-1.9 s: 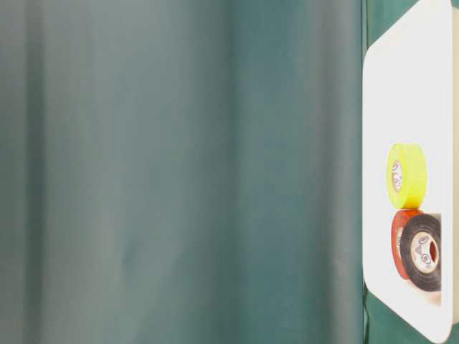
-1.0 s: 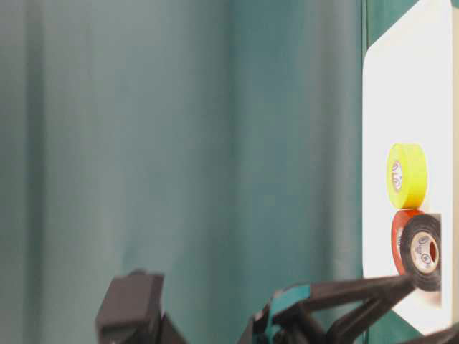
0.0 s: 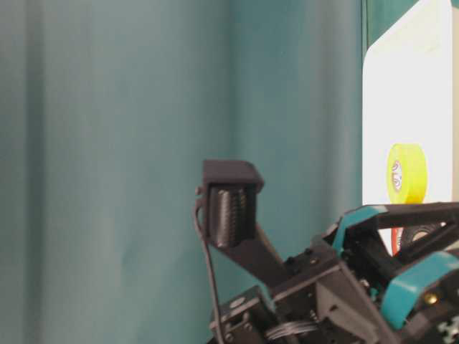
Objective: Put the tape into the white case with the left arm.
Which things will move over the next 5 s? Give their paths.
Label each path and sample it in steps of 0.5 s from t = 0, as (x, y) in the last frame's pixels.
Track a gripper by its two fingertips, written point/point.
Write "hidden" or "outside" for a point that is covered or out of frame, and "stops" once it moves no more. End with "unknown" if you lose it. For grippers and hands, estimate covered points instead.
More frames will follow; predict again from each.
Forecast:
teal tape roll: hidden hidden hidden hidden hidden (433, 226) (427, 215) (416, 196) (406, 177) (418, 174) (434, 174)
robot's left gripper: outside outside outside outside outside (436, 228)/(452, 240) (410, 219)/(423, 227) (395, 191)/(405, 195) (402, 168)/(412, 170) (412, 170)/(423, 172) (393, 164)/(440, 172)

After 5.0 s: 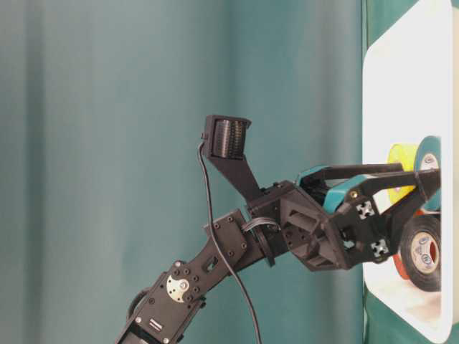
robot's left gripper: (393, 164)/(440, 172) (365, 198)/(407, 213) (353, 265)/(398, 307) (345, 332)/outside outside outside outside outside outside outside outside

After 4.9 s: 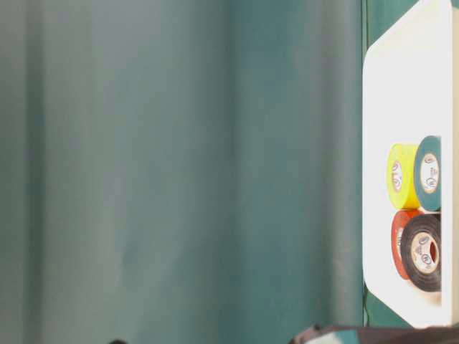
white tape roll: hidden hidden hidden hidden hidden hidden (422, 219) (390, 151) (380, 113) (389, 105) (415, 97)
robot's left gripper: outside outside outside outside outside outside (383, 185)/(399, 197) (360, 124)/(372, 127) (355, 105)/(366, 105) (360, 99)/(371, 99) (344, 99)/(375, 96)

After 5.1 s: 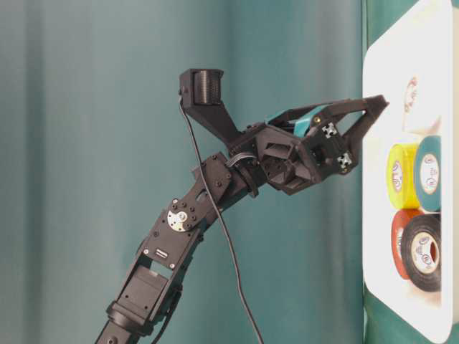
robot's left gripper: (342, 100)/(380, 96) (342, 126)/(382, 127) (328, 204)/(367, 220) (325, 266)/(363, 297) (309, 335)/outside outside outside outside outside outside outside

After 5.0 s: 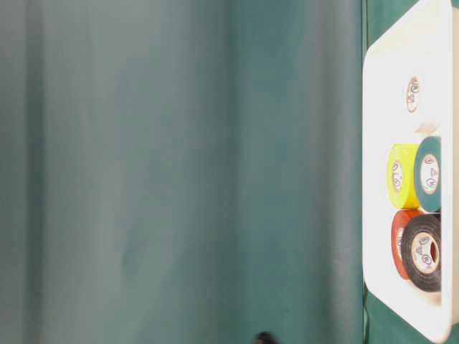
blue tape roll: hidden hidden hidden hidden (447, 343) (432, 322) (404, 232) (385, 149) (383, 105) (389, 87) (427, 81)
black tape roll: (426, 253) (426, 253) (426, 253) (426, 253) (426, 253) (426, 253) (426, 253) (426, 253) (426, 253) (426, 253) (436, 252)
robot's left gripper: outside outside outside outside outside outside (406, 228)/(422, 241) (389, 141)/(403, 145) (393, 84)/(407, 86) (394, 79)/(408, 81) (379, 78)/(432, 86)

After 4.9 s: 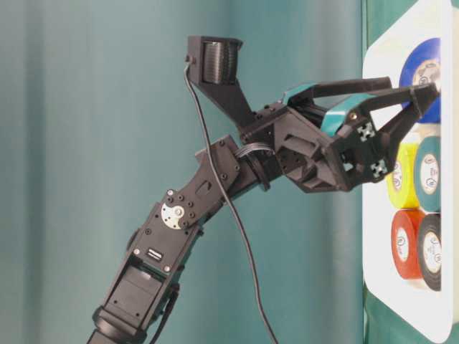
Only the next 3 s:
robot's left gripper: (378, 77)/(431, 85) (363, 110)/(413, 125) (356, 193)/(405, 223) (340, 273)/(383, 314) (320, 342)/outside outside outside

